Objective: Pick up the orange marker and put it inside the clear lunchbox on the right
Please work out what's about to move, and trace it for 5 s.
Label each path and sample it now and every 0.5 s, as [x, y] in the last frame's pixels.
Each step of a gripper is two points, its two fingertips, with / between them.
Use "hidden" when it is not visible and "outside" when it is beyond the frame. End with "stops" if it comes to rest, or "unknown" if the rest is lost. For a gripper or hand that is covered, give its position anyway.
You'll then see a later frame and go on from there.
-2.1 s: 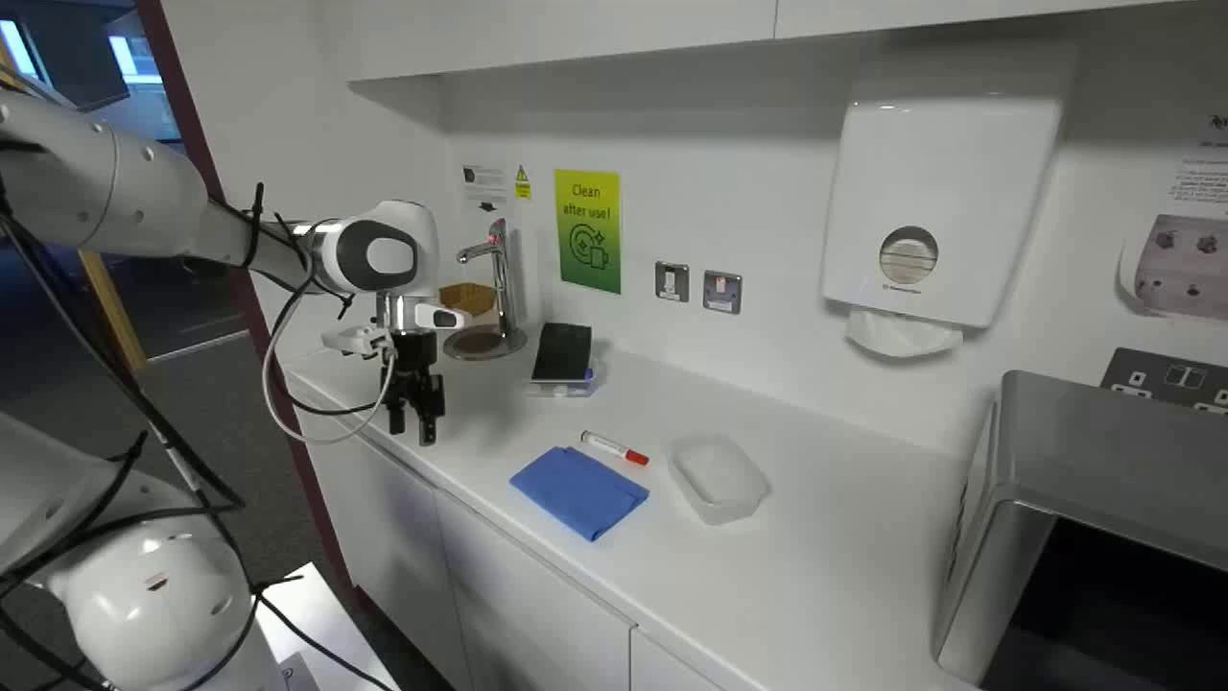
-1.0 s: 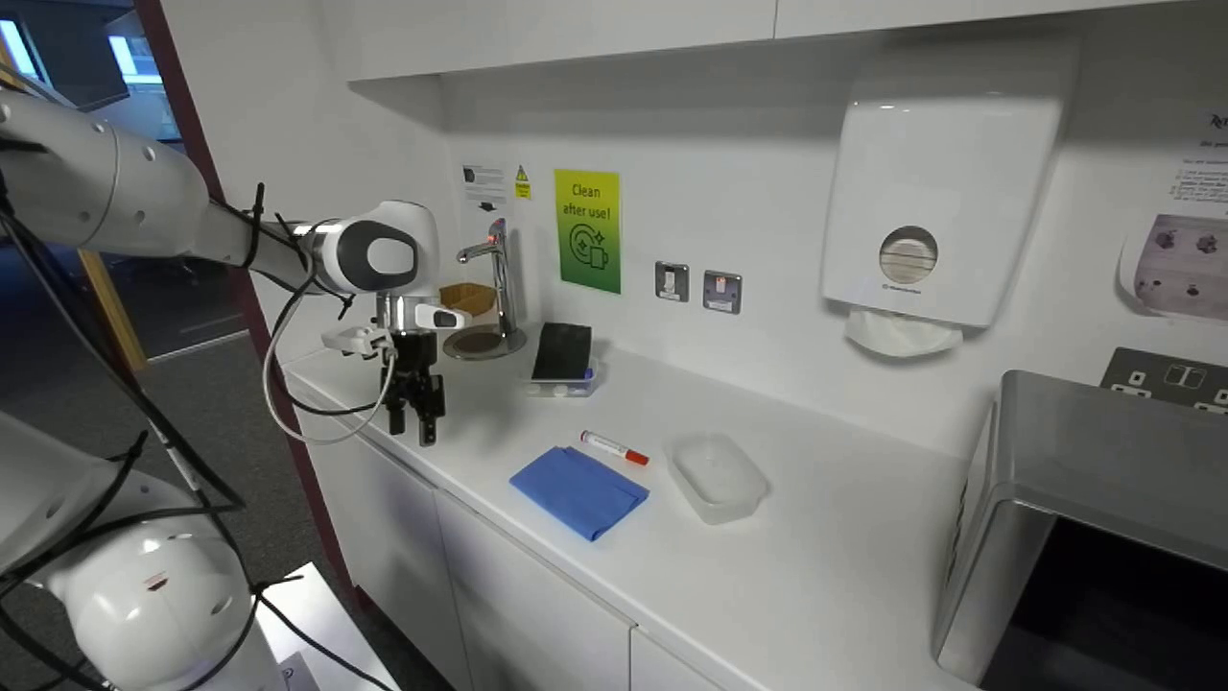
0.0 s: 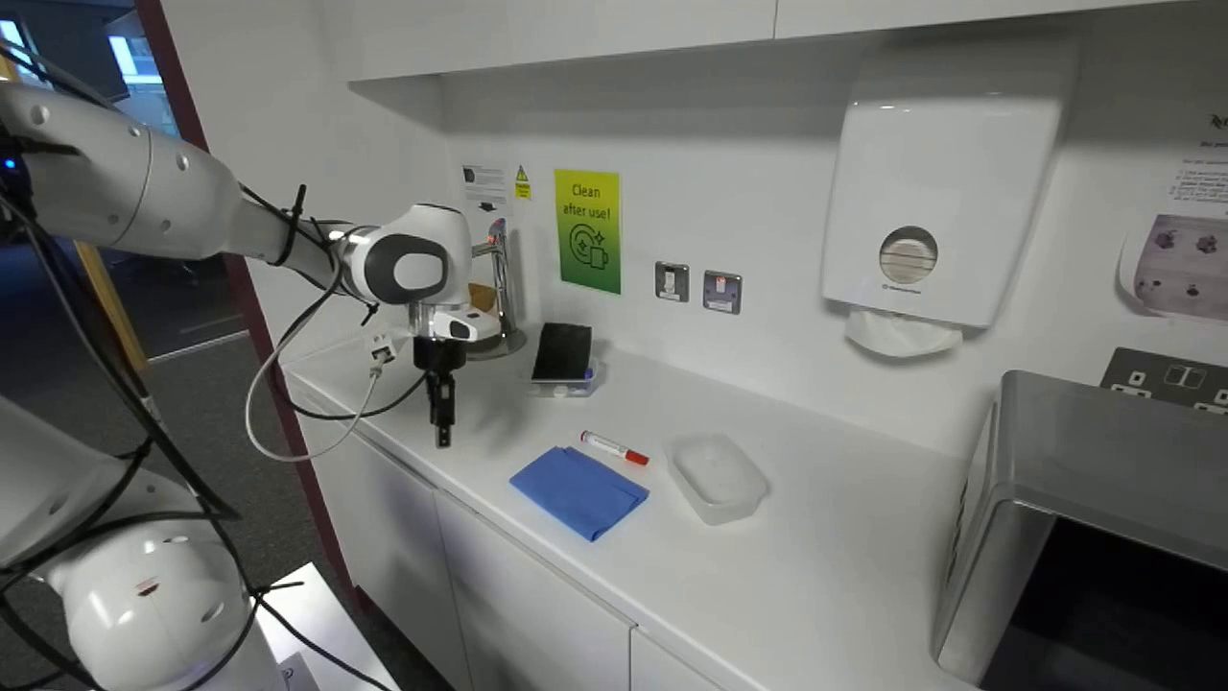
gripper: [446, 447]/[438, 425] [495, 447]/[502, 417] [511, 448]/[524, 416] [511, 450]/[529, 418] [536, 450]/[569, 422] [582, 451]/[623, 427] [600, 448]/[637, 423] [593, 442]/[624, 417] stops

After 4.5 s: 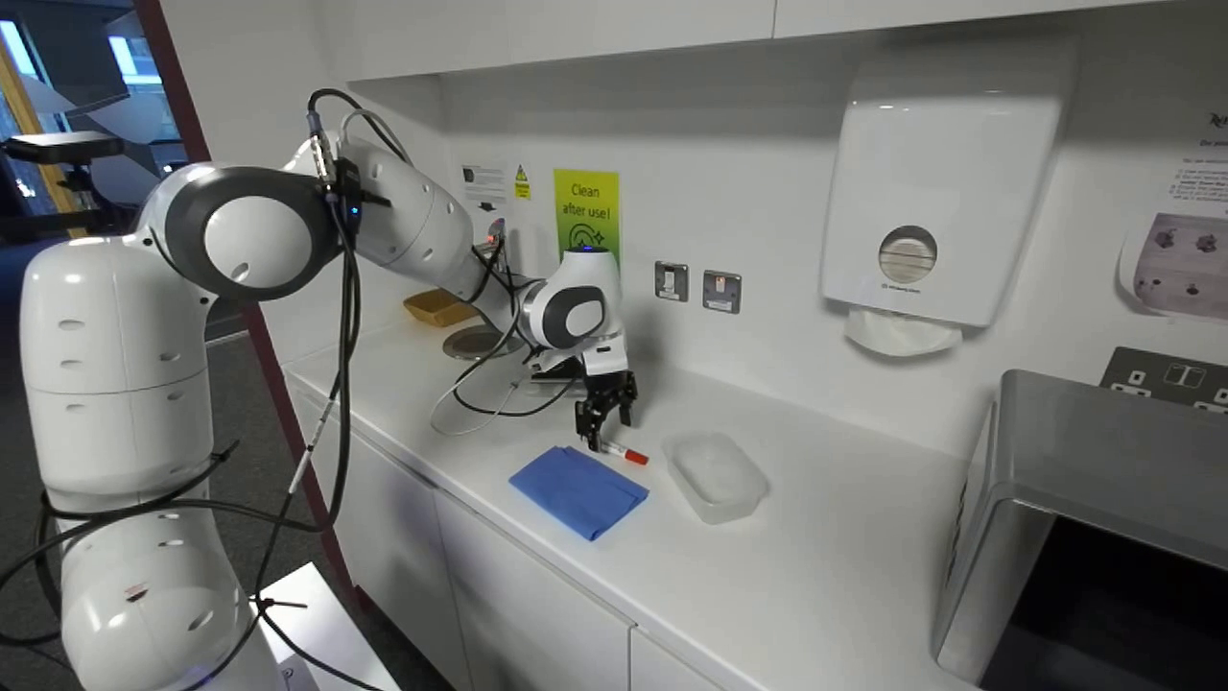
white marker with orange cap: [614, 447] [614, 447] [614, 447] [619, 440] [629, 429] [637, 417] [641, 399] [655, 413] [669, 430] [684, 446] [691, 460]
gripper: [598, 451]/[625, 426] [599, 450]/[625, 425] [599, 451]/[620, 431] [610, 448]/[617, 442] [618, 444]/[623, 439] [625, 421]/[632, 415] [631, 402]/[639, 396] [646, 414]/[657, 410] [661, 430]/[672, 427] [675, 442]/[686, 438] [679, 456]/[691, 453]

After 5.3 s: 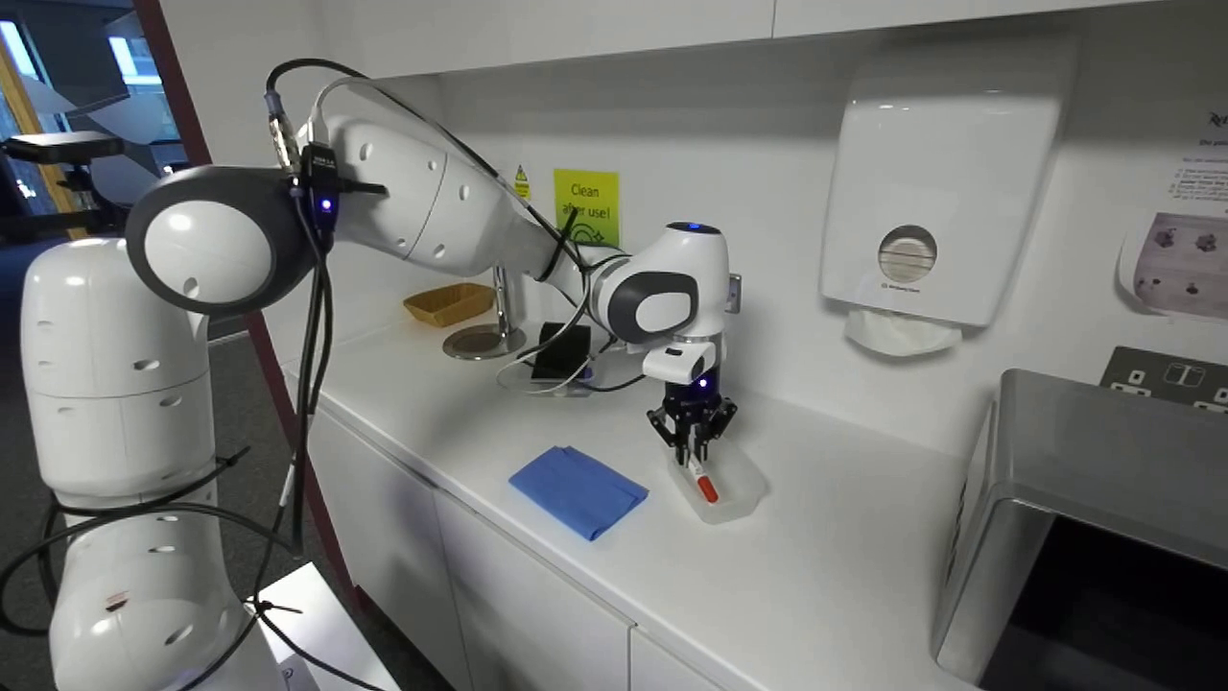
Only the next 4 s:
white marker with orange cap: [697, 470] [709, 465] [715, 464] [718, 466] [719, 463] [719, 461] [717, 463] [712, 479] [712, 480]
gripper: [686, 466]/[698, 463] [698, 462]/[711, 459] [703, 460]/[715, 458] [706, 463]/[718, 461] [706, 464]/[718, 461] [707, 460]/[718, 457] [702, 454]/[723, 448] [688, 454]/[732, 444] [681, 426]/[732, 420]

